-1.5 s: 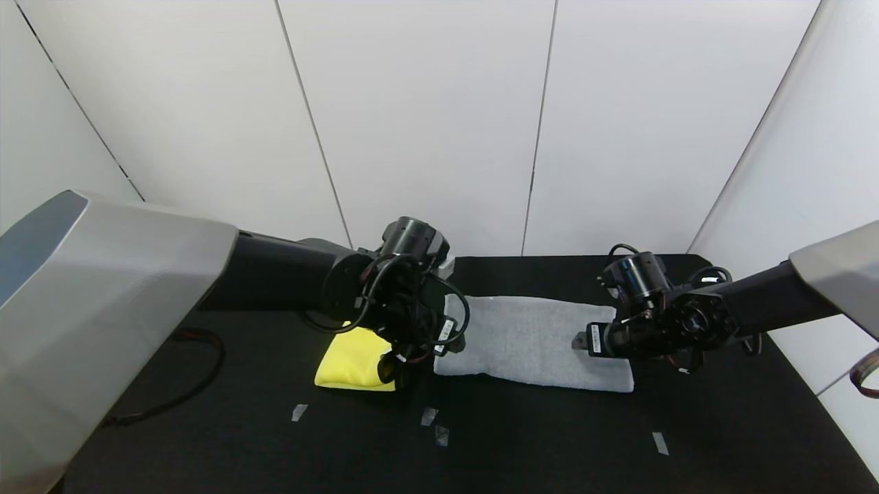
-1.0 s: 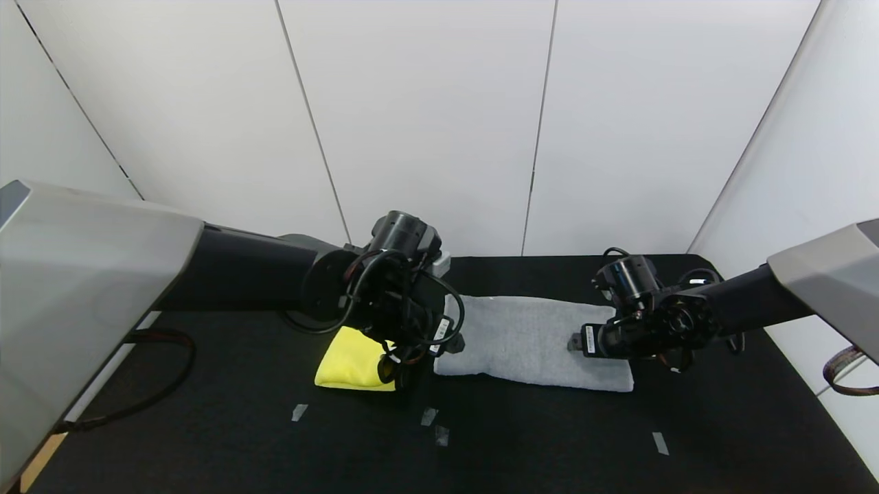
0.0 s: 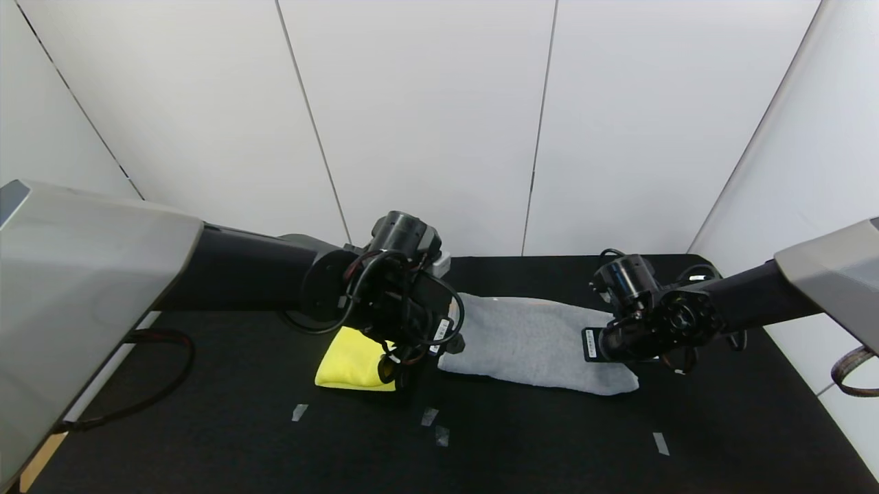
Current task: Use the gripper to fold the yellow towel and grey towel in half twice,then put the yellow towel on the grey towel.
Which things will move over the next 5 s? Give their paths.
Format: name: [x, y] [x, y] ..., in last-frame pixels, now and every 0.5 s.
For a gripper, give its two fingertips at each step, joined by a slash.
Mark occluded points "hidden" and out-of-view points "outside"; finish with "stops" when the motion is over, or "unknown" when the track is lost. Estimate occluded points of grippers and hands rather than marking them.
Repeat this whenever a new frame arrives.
grey towel with orange stripes: [537, 343] [550, 343] [563, 343] [574, 343] [554, 346] [544, 347] [544, 347] [536, 349] stops
robot's left gripper: [404, 322]/[457, 345] [403, 321]/[457, 344] [399, 317]/[453, 339] [393, 309]/[447, 330] stops
robot's right gripper: [601, 354]/[605, 354] [634, 343]/[639, 342] [652, 332]/[657, 331] [610, 327]/[615, 326] [565, 335]/[570, 334] [531, 350]/[541, 347] [497, 351]/[534, 346] [498, 321]/[548, 318] [529, 321]/[583, 317] [544, 334]/[597, 331] [542, 341]/[592, 341]

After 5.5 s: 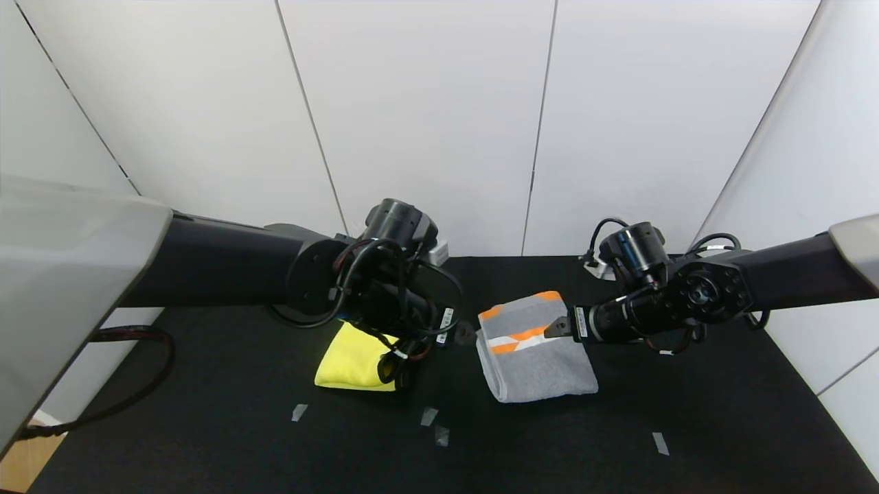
grey towel with orange stripes: [536, 349] [536, 349] [536, 349] [536, 349] [536, 349] [538, 349] [540, 349] [541, 349] [541, 349] [511, 334] [480, 320]
robot's left gripper: [418, 326]/[475, 339] [439, 352]/[497, 358] [457, 370]/[515, 368] [477, 374]/[531, 366] [485, 363]/[537, 354] [491, 365]/[542, 356] [501, 362]/[542, 355] [519, 363]/[524, 362] [520, 358]/[525, 357] [517, 342]/[522, 342] [489, 308]/[495, 308]
robot's right gripper: [551, 335]/[599, 338] [575, 331]/[624, 329] [594, 321]/[644, 322] [598, 325]/[649, 325] [602, 331]/[653, 330] [604, 332]/[655, 331] [606, 335]/[658, 334] [607, 338]/[659, 337] [607, 341]/[658, 340] [609, 347]/[661, 346] [609, 352]/[661, 349]

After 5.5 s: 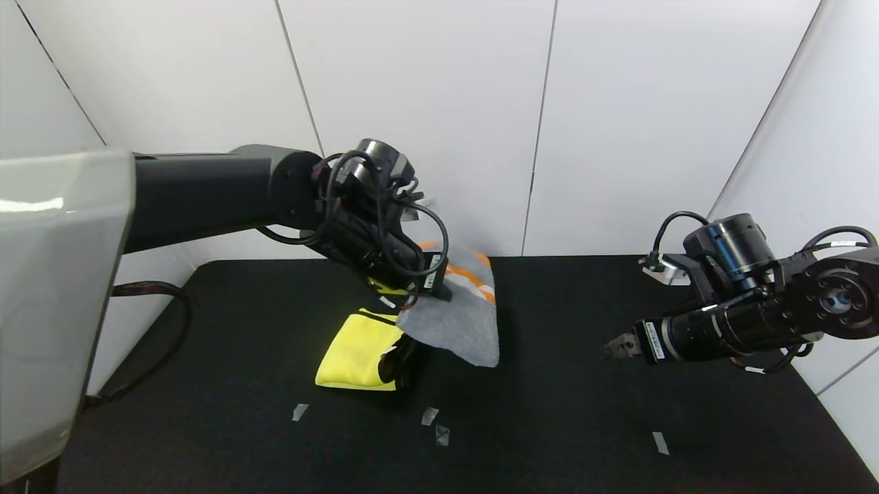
grey towel with orange stripes: [452, 306] [411, 316] [376, 326] [380, 341] stops
robot's left gripper: [432, 294]/[438, 295] [381, 295]/[386, 294] [359, 322]/[363, 322] [360, 349]/[364, 348] [350, 357]/[368, 355] [315, 331]/[352, 337] [286, 310]/[335, 327] [245, 306]/[304, 330] [140, 338]/[212, 381] outside/[75, 493] outside
robot's right gripper: [604, 356]/[657, 351] [603, 360]/[656, 354] [601, 368]/[654, 361] [605, 374]/[659, 367] [601, 371]/[653, 364] [604, 376]/[656, 368] [620, 370]/[677, 362] [665, 356]/[729, 348] [749, 354]/[822, 348] [872, 389]/outside outside/[795, 300]

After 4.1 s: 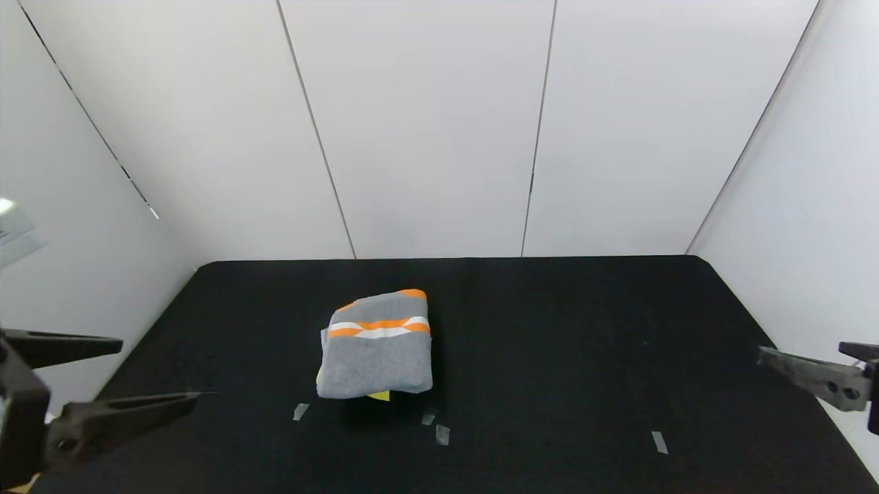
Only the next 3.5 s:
robot's left gripper: [100, 355]/[176, 406] outside outside outside outside outside outside outside
robot's right gripper: [778, 359]/[853, 352] outside outside outside outside outside outside outside

